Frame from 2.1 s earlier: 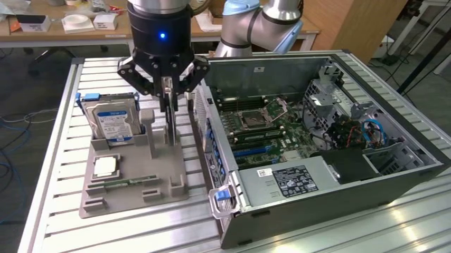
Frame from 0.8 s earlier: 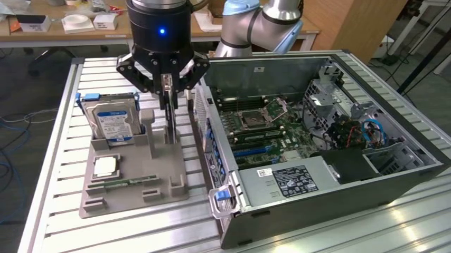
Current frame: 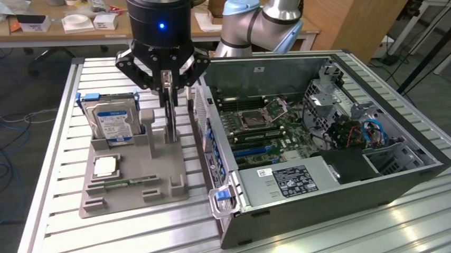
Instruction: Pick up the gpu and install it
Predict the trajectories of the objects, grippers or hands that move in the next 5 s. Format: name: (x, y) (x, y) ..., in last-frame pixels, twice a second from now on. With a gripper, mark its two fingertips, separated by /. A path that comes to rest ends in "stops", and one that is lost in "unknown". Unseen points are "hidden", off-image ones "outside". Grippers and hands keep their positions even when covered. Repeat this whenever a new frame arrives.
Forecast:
black graphics card: (170, 109) (169, 105) (169, 101) (169, 97) (169, 94) (170, 93) (171, 92) (171, 92) (173, 92) (176, 91) (180, 91)
gripper: (174, 106)/(164, 106) (173, 102)/(164, 102) (173, 95)/(163, 95) (173, 91)/(163, 92) (173, 91)/(163, 92) (174, 91)/(164, 91) (175, 91)/(166, 91) (176, 91)/(166, 91) (176, 91)/(167, 91) (180, 90)/(171, 91) (183, 90)/(173, 90)

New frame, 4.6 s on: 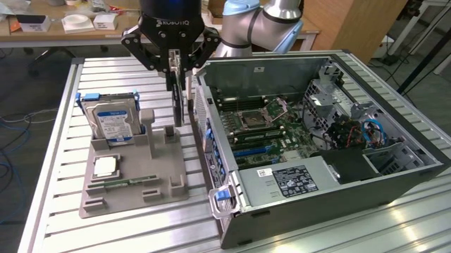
black graphics card: (177, 91) (180, 91) (184, 91) (187, 91) (189, 90) (190, 90) (192, 90) (193, 90) stops
gripper: (181, 90)/(171, 91) (183, 90)/(174, 90) (187, 89)/(177, 90) (190, 89)/(180, 90) (191, 89)/(182, 90) (193, 89)/(183, 89) (194, 89)/(185, 89) (196, 89)/(186, 89) stops

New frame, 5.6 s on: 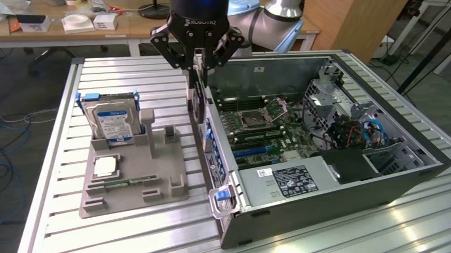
black graphics card: (199, 89) (199, 89) (201, 89) (203, 89) (204, 89) (205, 89) (206, 89) (209, 88) (211, 88) (213, 88) (215, 88)
gripper: (201, 88)/(192, 88) (202, 88)/(193, 88) (203, 87)/(194, 88) (205, 87)/(196, 88) (206, 87)/(197, 88) (207, 87)/(198, 88) (208, 87)/(199, 88) (210, 87)/(201, 87) (213, 87)/(204, 87) (215, 86)/(206, 87) (217, 86)/(208, 87)

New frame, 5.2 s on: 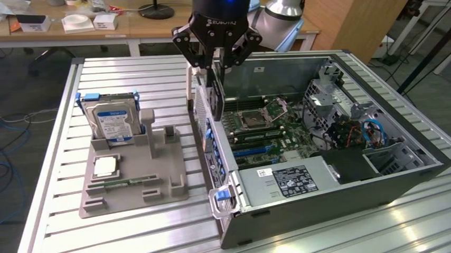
black graphics card: (216, 88) (218, 88) (220, 88) (222, 87) (224, 87) (225, 87) (225, 87) (226, 87) stops
gripper: (218, 86)/(209, 87) (220, 86)/(211, 86) (222, 86)/(213, 86) (223, 85)/(214, 86) (225, 85)/(216, 86) (226, 85)/(217, 86) (227, 85)/(218, 86) stops

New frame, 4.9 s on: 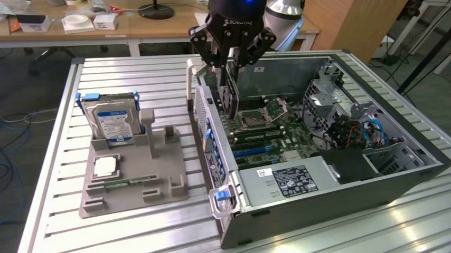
black graphics card: (229, 86) (230, 86) (230, 86) (231, 86) (232, 86) (232, 86) (233, 86) (234, 86) (236, 86) (238, 86) (240, 86)
gripper: (230, 85)/(221, 85) (231, 85)/(222, 85) (232, 85)/(223, 85) (232, 85)/(224, 85) (233, 85)/(224, 85) (234, 84)/(225, 85) (234, 84)/(226, 85) (235, 84)/(226, 85) (236, 84)/(227, 85) (237, 84)/(229, 85) (240, 84)/(232, 84)

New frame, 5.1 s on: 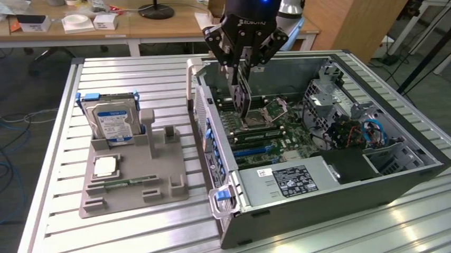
black graphics card: (240, 86) (244, 86) (246, 86) (248, 85) (250, 85) (253, 85) (254, 85) (257, 85) (259, 85) (261, 84) (263, 84)
gripper: (241, 84)/(232, 84) (244, 83)/(236, 84) (247, 83)/(238, 84) (249, 83)/(240, 84) (250, 83)/(242, 83) (252, 83)/(244, 83) (254, 83)/(246, 83) (256, 82)/(248, 83) (258, 82)/(249, 83) (260, 82)/(252, 83) (264, 82)/(255, 82)

